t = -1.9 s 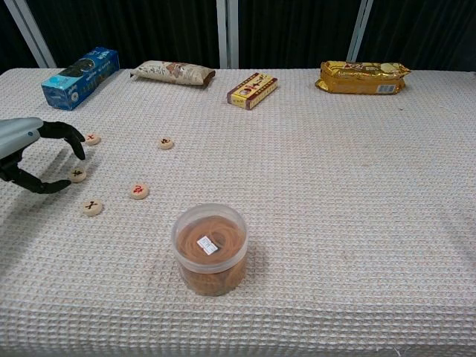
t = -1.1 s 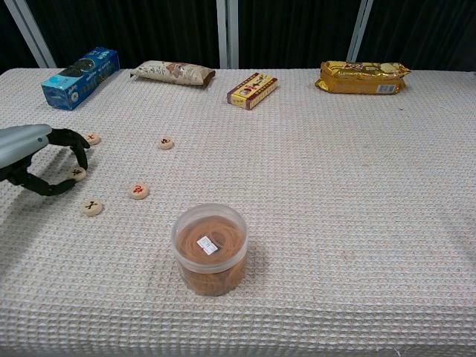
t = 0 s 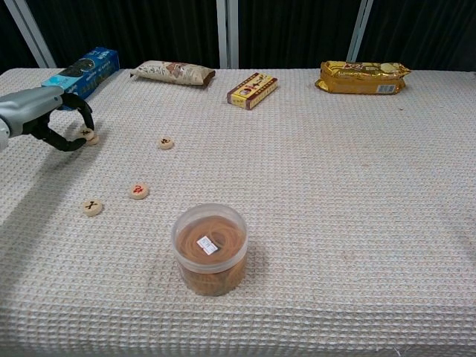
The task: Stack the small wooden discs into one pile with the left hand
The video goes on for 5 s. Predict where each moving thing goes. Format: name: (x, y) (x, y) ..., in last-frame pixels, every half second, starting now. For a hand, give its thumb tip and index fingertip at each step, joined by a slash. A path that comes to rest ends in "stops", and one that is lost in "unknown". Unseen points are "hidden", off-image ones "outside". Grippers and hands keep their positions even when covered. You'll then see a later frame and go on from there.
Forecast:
wooden disc with black character: (166, 144) (166, 144) (166, 144) (166, 144) (166, 144) (166, 144) (166, 144) (155, 131) (117, 127) (90, 129) (87, 130)
left robot hand: (85, 141)/(92, 129) (88, 139)/(95, 128) (88, 141)/(95, 129) (88, 144)/(96, 130) (117, 135)/(127, 115) (157, 152)/(164, 135) (165, 151)/(171, 137) (154, 137)/(160, 125) (118, 133)/(122, 122) (91, 135)/(96, 123) (88, 136)/(92, 124)

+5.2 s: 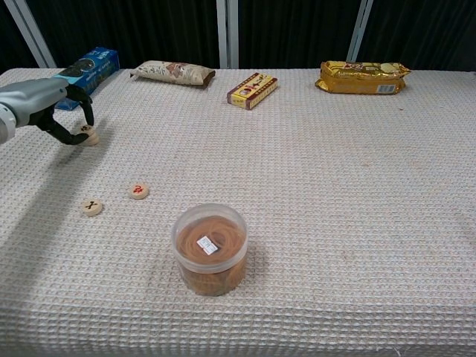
wooden disc with red character: (138, 191) (138, 191) (138, 191) (138, 191) (138, 191) (138, 191) (138, 191) (138, 191) (138, 191) (138, 191) (137, 181)
left robot hand: (87, 136)/(91, 124) (90, 136)/(94, 124) (88, 134)/(93, 123) (97, 137)/(102, 124) (99, 142)/(105, 129) (94, 144)/(100, 131) (103, 157)/(110, 142) (119, 178)/(129, 161) (129, 194)/(141, 174) (134, 201)/(146, 181) (134, 189)/(145, 174)

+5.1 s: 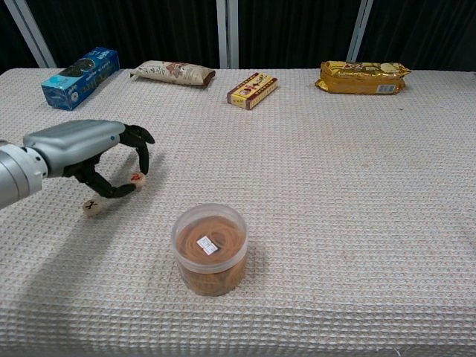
wooden disc with red character: (137, 179) (101, 125) (83, 123) stops
wooden disc with black cross mark: (92, 208) (92, 208) (92, 208) (92, 208) (92, 208) (92, 208) (92, 208) (92, 208) (92, 207) (86, 170) (81, 115)
left robot hand: (135, 187)/(144, 173) (101, 131)/(108, 118) (84, 130)/(89, 117) (82, 131)/(87, 119) (84, 131)/(88, 119) (81, 127)/(89, 109) (79, 159)/(92, 137) (81, 209)/(97, 188) (84, 216)/(98, 197) (81, 178)/(91, 163) (77, 123)/(84, 109)

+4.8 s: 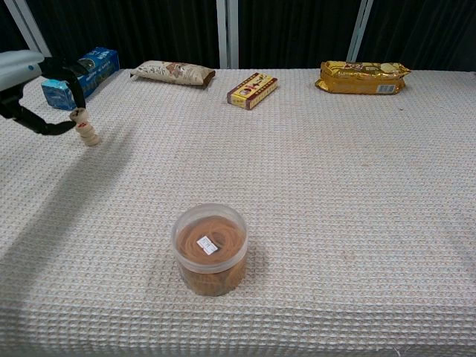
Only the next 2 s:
robot's left hand: (78, 93) (83, 100) (79, 106) (77, 107) (77, 111)

